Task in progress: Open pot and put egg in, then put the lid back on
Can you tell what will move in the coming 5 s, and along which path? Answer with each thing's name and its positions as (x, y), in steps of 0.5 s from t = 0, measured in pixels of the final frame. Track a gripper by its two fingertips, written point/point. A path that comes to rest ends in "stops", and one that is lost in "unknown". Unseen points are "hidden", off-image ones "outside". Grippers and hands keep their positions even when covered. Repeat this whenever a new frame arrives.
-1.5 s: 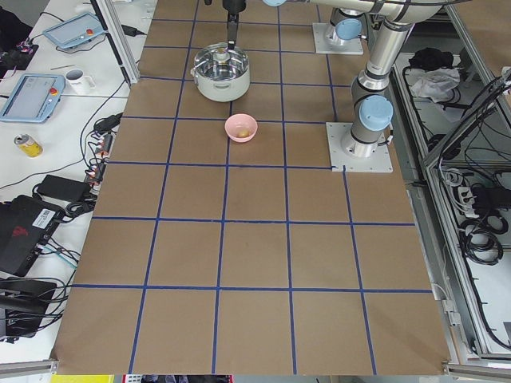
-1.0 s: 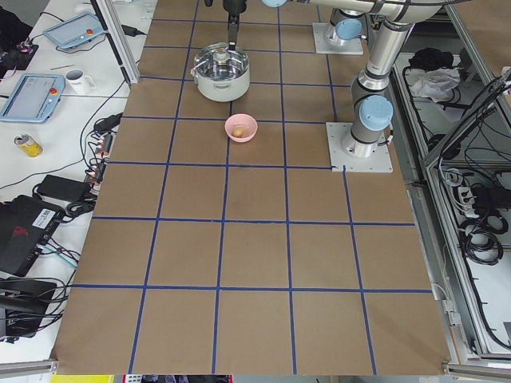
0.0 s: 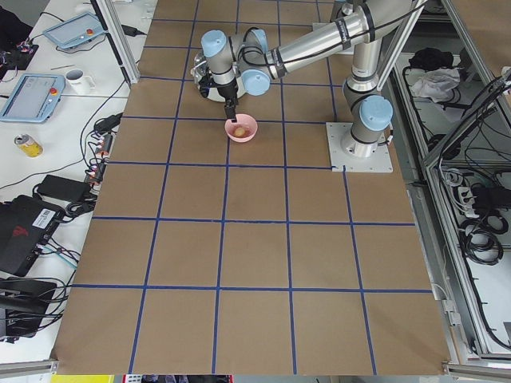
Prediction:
brown egg: (240, 132) (239, 132) (239, 132) (239, 132) (238, 128) (236, 121) (234, 113) (229, 91) (225, 76) hidden hidden
glass pot lid: (221, 61) (221, 61) (221, 61) (221, 61) (221, 52) (219, 34) (218, 17) hidden hidden hidden hidden
robot's left gripper: (235, 122)/(237, 106) (240, 131)/(241, 116) (241, 135)/(242, 121) (242, 137)/(243, 123) (242, 136)/(243, 126) (242, 135)/(242, 127) (240, 126)/(240, 118) (231, 95)/(232, 86) (227, 71)/(227, 63) (229, 71)/(228, 64) (231, 78)/(230, 71)
robot's right gripper: outside (216, 35)/(221, 23) (221, 55)/(224, 43) (222, 60)/(225, 48) (221, 61)/(223, 51) (221, 58)/(222, 51) (217, 28)/(218, 22) outside outside stops

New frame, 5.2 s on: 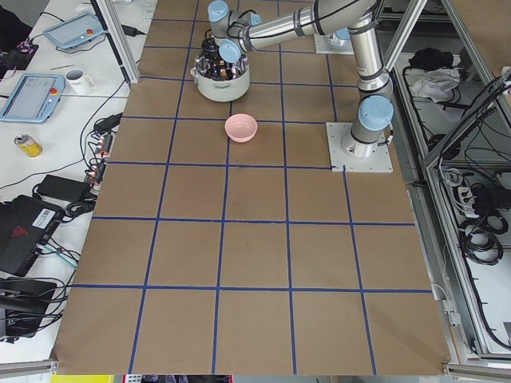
glass pot lid: hidden hidden hidden hidden hidden (221, 32) (223, 45) (223, 54) (223, 59) stops
robot's left gripper: (231, 78)/(230, 70) (229, 71)/(228, 58) (241, 55)/(239, 40) (259, 41)/(257, 26) (253, 48)/(253, 33) (246, 62)/(249, 48) (243, 60)/(246, 44) (238, 58)/(241, 42) stops
robot's right gripper: outside outside outside (227, 3)/outside (226, 12)/(228, 6) (224, 32)/(226, 26) (227, 48)/(228, 42) (226, 54)/(227, 48) (225, 56)/(226, 50) stops

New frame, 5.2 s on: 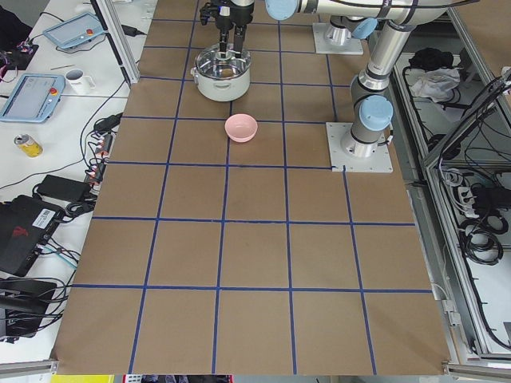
robot's right gripper: (223, 58)/(224, 51) (222, 57)/(223, 51) (222, 58)/(223, 51) (222, 58)/(223, 52) (220, 58)/(221, 52) (220, 58)/(221, 52) (221, 58)/(222, 52) (221, 59)/(222, 52) (221, 57)/(222, 47) (227, 23)/(229, 12) outside

